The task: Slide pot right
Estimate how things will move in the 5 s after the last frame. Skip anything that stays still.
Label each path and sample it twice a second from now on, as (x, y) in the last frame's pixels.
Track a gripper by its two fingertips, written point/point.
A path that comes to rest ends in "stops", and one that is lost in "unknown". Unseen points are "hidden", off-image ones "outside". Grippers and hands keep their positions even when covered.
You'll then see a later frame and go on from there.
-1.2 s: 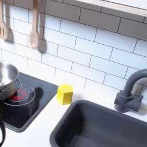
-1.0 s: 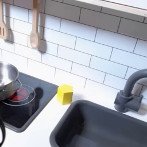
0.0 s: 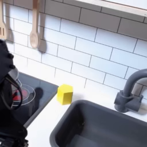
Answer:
gripper: outside outside/(17, 134) outside/(19, 111) outside/(17, 94) outside/(19, 83) outside/(12, 74) outside/(7, 73) outside/(8, 77) outside/(8, 80) outside/(8, 81) outside/(8, 84)

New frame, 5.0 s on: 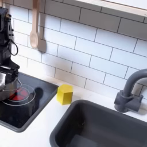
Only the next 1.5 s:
silver metal pot: (2, 81) (8, 86) (12, 90) (15, 94)
gripper: outside/(8, 84) outside/(15, 91) (2, 88)/(20, 95) (6, 94)/(23, 101)

